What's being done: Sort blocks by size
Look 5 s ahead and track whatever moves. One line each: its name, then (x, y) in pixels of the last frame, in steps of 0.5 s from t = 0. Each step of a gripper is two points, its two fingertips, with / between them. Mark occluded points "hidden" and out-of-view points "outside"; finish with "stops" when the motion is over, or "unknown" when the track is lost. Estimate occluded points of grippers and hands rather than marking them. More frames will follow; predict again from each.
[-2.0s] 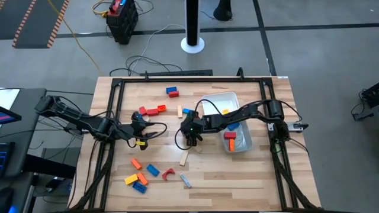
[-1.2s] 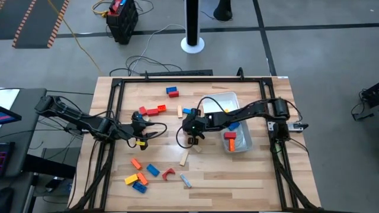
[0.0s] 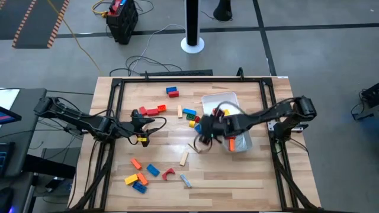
small yellow block: (192, 124) (192, 124) hidden (192, 124) hidden hidden hidden (191, 131) hidden (194, 131) (194, 131)
robot's left gripper: (156, 120)/(159, 128) (159, 118)/(161, 126) (159, 117)/(161, 125) (158, 121)/(160, 129) (157, 122)/(159, 130) (157, 122)/(159, 130) (157, 122)/(159, 130) (157, 122)/(159, 130) (151, 118)/(153, 126) (147, 121)/(148, 129) (147, 121)/(148, 129)
robot's right gripper: (200, 126)/(204, 119) (191, 132)/(195, 125) (188, 124)/(192, 118) (184, 121)/(187, 114) (187, 118)/(190, 108) (189, 121)/(191, 113) (188, 122)/(189, 118) (187, 124)/(188, 118) (187, 123)/(188, 113) (190, 125)/(190, 116) (189, 122)/(189, 118)

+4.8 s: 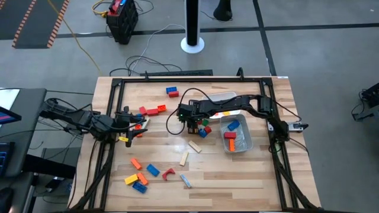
robot's right gripper: (189, 124)/(189, 116) (189, 124)/(190, 119) (205, 130)/(205, 124) (214, 116)/(216, 110) (213, 109)/(217, 101) (197, 129)/(198, 119) (198, 135)/(195, 126) (197, 134)/(193, 125) (198, 134)/(193, 126) (197, 132)/(195, 127) (196, 127)/(194, 122)

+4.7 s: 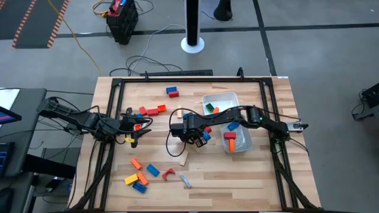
robot's right gripper: (197, 131)/(194, 127) (201, 125)/(200, 120) (214, 123)/(214, 118) (216, 110)/(218, 103) (206, 129)/(211, 120) (205, 139)/(209, 131) (200, 139)/(205, 131) (199, 141)/(201, 133) (199, 139)/(200, 134) (200, 137)/(200, 134) (199, 134)/(199, 132)

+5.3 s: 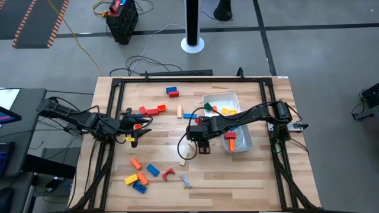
small orange brick: (214, 109) (214, 109) (214, 109) (214, 109) (214, 109) hidden hidden hidden hidden (219, 103) (219, 103)
robot's right gripper: (199, 141)/(199, 133) (200, 144)/(200, 130) (200, 141)/(200, 130) (201, 140)/(200, 131) (202, 141)/(201, 133) (204, 130)/(205, 121) (211, 110)/(215, 102) (211, 112)/(215, 102) (205, 135)/(206, 125) (206, 136)/(207, 129) (202, 135)/(209, 127)

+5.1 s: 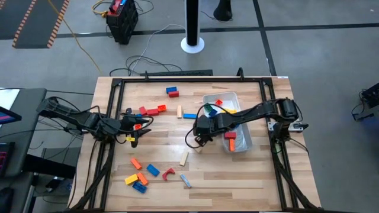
robot's right gripper: (202, 135)/(209, 128) (203, 132)/(210, 126) (203, 136)/(208, 128) (204, 138)/(207, 132) (204, 136)/(206, 132) (207, 141)/(207, 135) (209, 146)/(203, 135) (207, 139)/(201, 129) (208, 138)/(202, 130) (207, 135)/(206, 133) (207, 137)/(204, 131)

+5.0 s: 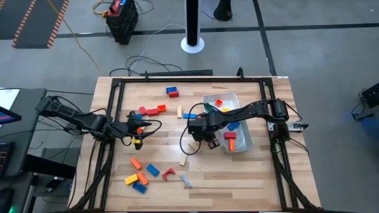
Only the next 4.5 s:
robot's right gripper: (207, 137)/(204, 131) (205, 140)/(200, 131) (201, 141)/(198, 136) (200, 137)/(198, 132) (208, 132)/(206, 128) (213, 123)/(211, 118) (213, 109)/(214, 102) (202, 119)/(203, 110) (191, 125)/(194, 117) (195, 123)/(197, 114)

